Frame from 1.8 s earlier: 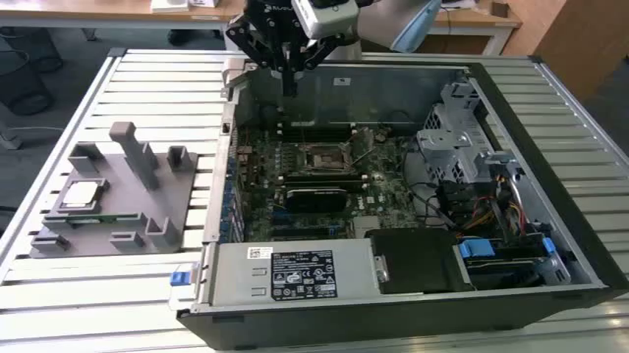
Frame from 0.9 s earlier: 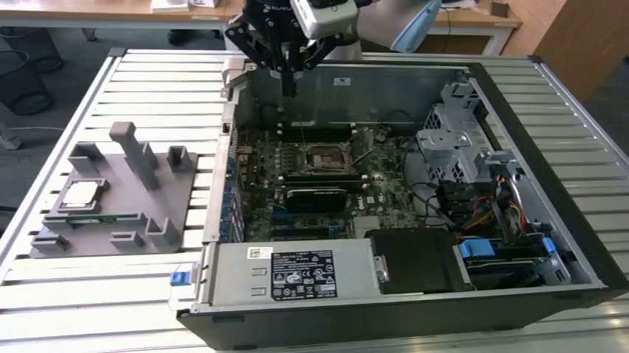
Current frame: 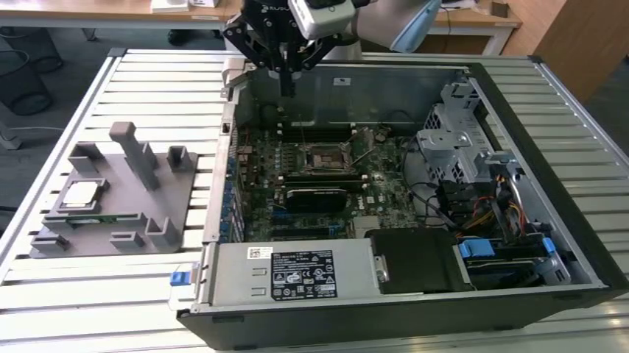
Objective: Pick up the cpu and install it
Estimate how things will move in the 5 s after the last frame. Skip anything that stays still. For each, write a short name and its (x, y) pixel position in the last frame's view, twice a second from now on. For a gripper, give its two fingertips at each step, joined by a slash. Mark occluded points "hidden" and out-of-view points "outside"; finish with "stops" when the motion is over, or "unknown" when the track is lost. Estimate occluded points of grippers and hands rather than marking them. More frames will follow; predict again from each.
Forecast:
gripper: (288, 101)/(287, 101) (285, 102)/(284, 102) (283, 102)/(283, 102) (281, 103)/(281, 103) (278, 103)/(278, 103) (276, 103)/(275, 103) (273, 103)/(273, 103) (270, 104)/(270, 104) (268, 104)/(268, 104) stops

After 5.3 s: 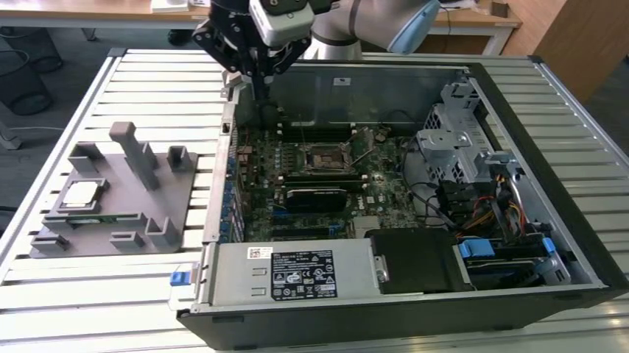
gripper: (262, 105)/(262, 105) (260, 105)/(260, 105) (258, 105)/(258, 105) (256, 106)/(256, 106) (254, 106)/(254, 106) (252, 106)/(251, 106) (248, 107)/(248, 107) (244, 107)/(243, 107) (240, 107)/(240, 107) (237, 108)/(237, 108) (235, 108)/(234, 108)

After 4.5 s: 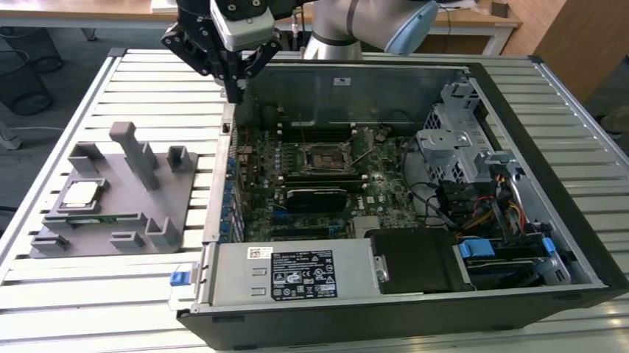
gripper: (237, 108)/(237, 108) (235, 108)/(234, 108) (232, 109)/(232, 109) (229, 109)/(229, 109) (226, 110)/(226, 110) (224, 110)/(224, 110) (222, 110)/(221, 110) (219, 111)/(219, 111) (216, 111)/(216, 111) (211, 112)/(210, 112) (205, 112)/(205, 112)

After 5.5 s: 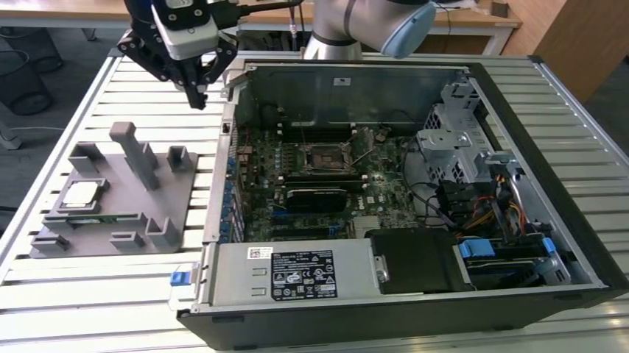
gripper: (201, 113)/(201, 113) (198, 113)/(198, 113) (195, 114)/(194, 114) (191, 114)/(190, 114) (187, 115)/(187, 115) (184, 116)/(183, 116) (177, 116)/(176, 116) (170, 117)/(169, 117) (163, 118)/(163, 118) (158, 118)/(157, 118) (152, 119)/(151, 119)

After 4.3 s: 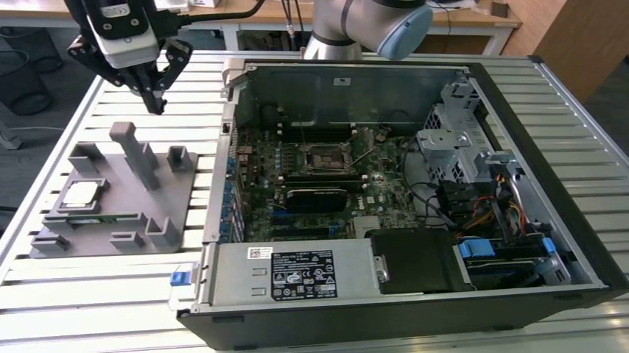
gripper: (160, 118)/(159, 118) (154, 118)/(154, 118) (148, 119)/(147, 119) (140, 119)/(140, 119) (135, 120)/(134, 120) (128, 121)/(127, 121) (122, 122)/(121, 122) (116, 122)/(116, 122) (110, 123)/(110, 123) (105, 123)/(105, 123) (100, 124)/(100, 124)

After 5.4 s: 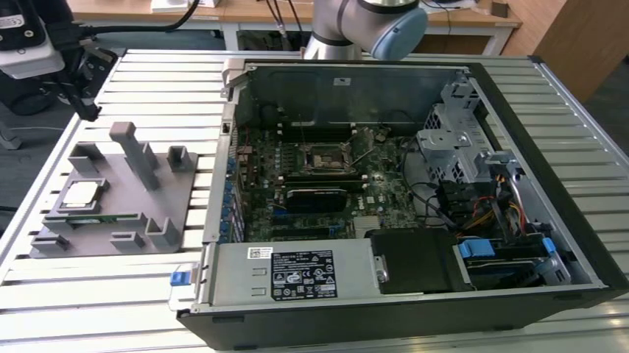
gripper: (94, 125)/(94, 125) (87, 128)/(86, 128) (78, 130)/(78, 130) (67, 132)/(66, 132) (58, 133)/(58, 133) (52, 134)/(51, 133) (51, 134)/(51, 133) (51, 134)/(51, 134) (53, 136)/(52, 136) (55, 139)/(54, 139) (54, 143)/(53, 143)

